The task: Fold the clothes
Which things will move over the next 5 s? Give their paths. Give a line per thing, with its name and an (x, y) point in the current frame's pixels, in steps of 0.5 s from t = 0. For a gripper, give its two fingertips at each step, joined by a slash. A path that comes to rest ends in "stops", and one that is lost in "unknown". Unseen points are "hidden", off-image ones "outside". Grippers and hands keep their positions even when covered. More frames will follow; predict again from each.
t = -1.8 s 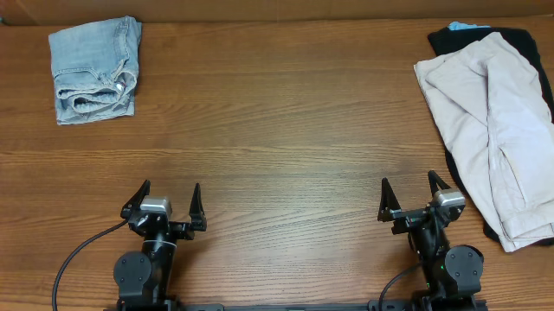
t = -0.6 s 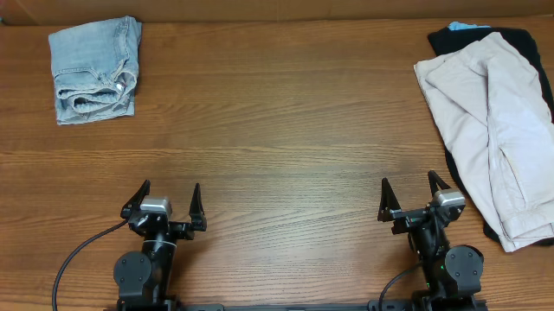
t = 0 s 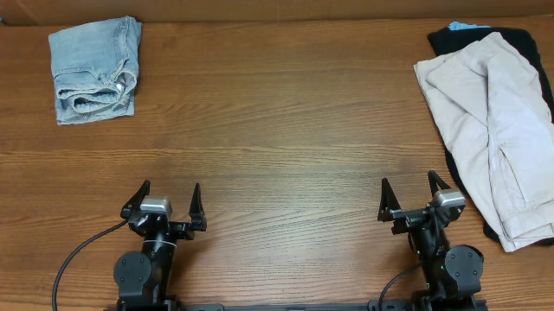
robot's left gripper: (150, 182)/(197, 185) (150, 182)/(197, 185) (150, 182)/(197, 185) (150, 182)/(197, 185) (157, 176)/(205, 186) (140, 146)/(197, 161) (153, 110)/(202, 121) (171, 114)/(212, 119) (170, 108)/(212, 115) (175, 101)/(216, 110) (175, 100)/(216, 109)
robot's right gripper: (384, 179)/(429, 173) (384, 179)/(429, 173) (384, 179)/(429, 173) (384, 179)/(429, 173) (386, 176)/(433, 164) (414, 178)/(474, 155) (402, 111)/(457, 100) (445, 122)/(483, 150) (533, 185)/(549, 229) (516, 205)/(525, 242) (511, 211)/(518, 241)

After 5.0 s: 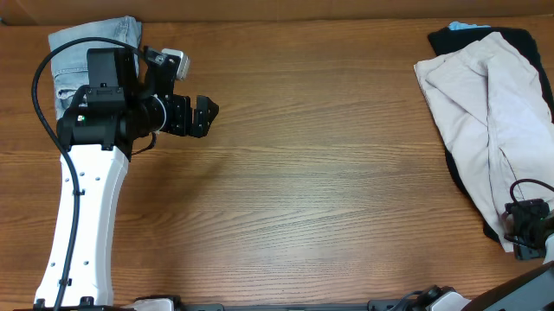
beige shorts: (495, 131) (495, 131) (451, 135) (390, 142) (326, 152) (325, 152) (325, 152) (325, 152) (325, 152) (316, 149) (303, 146)
robot's left gripper: (175, 100)/(216, 109) (175, 95)/(215, 104) (153, 38)/(202, 53) (118, 42)/(175, 52) (99, 46)/(158, 54) (223, 30)/(258, 51) (277, 58)/(306, 80) (265, 60)/(296, 75) (261, 55)/(293, 67) (260, 67)/(290, 82) (205, 79)/(240, 87)
robot's right gripper: (511, 211)/(518, 241) (511, 218)/(511, 218) (482, 144)/(482, 144) (293, 154)/(296, 154) (255, 181)/(280, 179) (351, 134)/(380, 145) (362, 140)/(392, 150) (363, 139)/(396, 150) (365, 139)/(398, 150) (365, 140)/(399, 151) (363, 136)/(399, 148)

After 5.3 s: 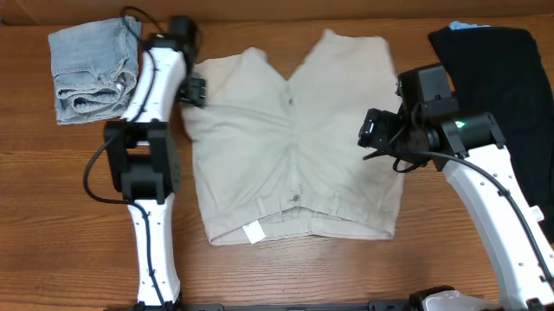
beige shorts: (296, 143) (294, 143) (292, 144) (293, 144) (294, 145) (294, 145) (273, 138) (247, 135) (241, 135) (249, 121) (301, 113)
robot's left gripper: (150, 94)/(189, 101) (122, 14)/(172, 17) outside (270, 2)/(304, 28) (274, 53)/(301, 74) (294, 78)/(296, 80) (244, 77)/(244, 77) (177, 82)/(200, 82) (173, 26)/(218, 27) (162, 11)/(212, 12) (170, 12)/(218, 14)
robot's right gripper: (361, 134)/(397, 146) (353, 176)/(388, 189) (341, 206)/(370, 219) (351, 199)/(374, 220) (357, 196)/(380, 218) (363, 178)/(387, 198) (364, 163)/(389, 181) (359, 146)/(381, 158) (355, 151)/(367, 157) (372, 114)/(372, 114) (411, 55)/(437, 75)

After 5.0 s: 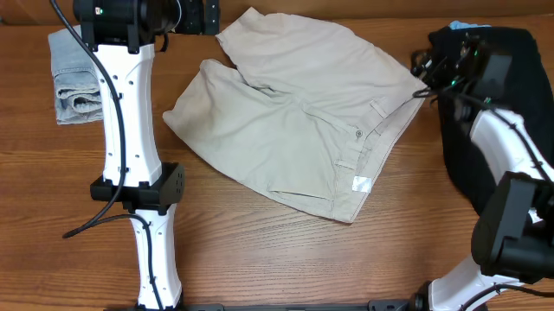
beige shorts: (301, 113) (301, 113) (301, 113) (301, 113) (301, 113) (302, 113) (304, 112) (306, 111) (301, 116) (287, 131) (279, 138)
robot's left gripper: (170, 12)/(218, 14) (152, 24)/(203, 23) (121, 96)/(170, 87) (144, 117)/(178, 109) (157, 121)/(183, 116) (172, 129)/(187, 126) (178, 136)/(178, 136) (170, 121)/(170, 121) (159, 98)/(159, 98) (142, 80)/(142, 80) (152, 68)/(152, 68)
robot's right gripper: (411, 55)/(437, 75) (378, 89)/(412, 108) (348, 162)/(390, 182) (343, 187)/(376, 205) (340, 198)/(366, 213) (338, 203)/(364, 218) (329, 216)/(353, 226) (344, 218)/(346, 219) (366, 214)/(366, 214) (380, 232)/(381, 232) (386, 209)/(386, 209)

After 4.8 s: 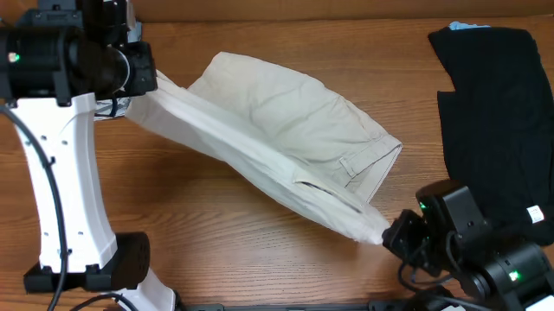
beige shorts: (277, 141) (282, 133) (287, 128) (287, 128) (287, 128) (303, 135) (324, 139) (319, 136) (312, 133) stops
robot's left gripper: (143, 78)/(143, 78) (172, 56)/(172, 56) (194, 43)/(209, 42) (176, 46)/(218, 44) (167, 53)/(210, 52) (167, 58)/(210, 56) (170, 75)/(213, 73) (184, 75)/(225, 75) (191, 73)/(232, 74) (196, 68)/(236, 72) (239, 88)/(269, 98)
robot's right gripper: (386, 234)/(386, 234) (389, 175)/(389, 175) (400, 141)/(402, 143) (381, 145)/(412, 170) (362, 168)/(382, 181) (382, 182)/(383, 182) (439, 152)/(440, 153) (367, 108)/(368, 108) (290, 109)/(296, 111) (307, 74)/(341, 87) (406, 74)/(442, 96)

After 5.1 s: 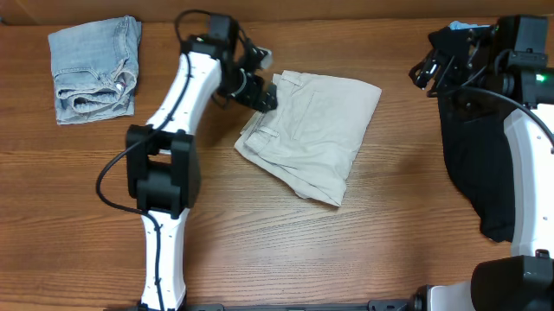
beige shorts: (311, 133) (313, 134) (318, 135) (279, 86) (161, 49) (107, 12) (95, 7) (96, 40) (96, 71) stops
robot's left gripper: (249, 95)/(278, 107) (256, 111)/(284, 121) (288, 126)/(289, 126) (267, 74)/(268, 74) (133, 19)/(134, 18) outside outside (80, 52)/(84, 47) (57, 101)/(83, 79) (11, 14)/(62, 6) (69, 77)/(107, 69)
robot's right gripper: (411, 74)/(447, 97) (412, 76)/(449, 97) (412, 77)/(449, 97) (412, 78)/(449, 98) (410, 82)/(447, 103) (409, 86)/(447, 107) (409, 89)/(446, 110) (409, 89)/(446, 110) (408, 89)/(445, 110) (408, 89)/(445, 110) (409, 85)/(446, 105)

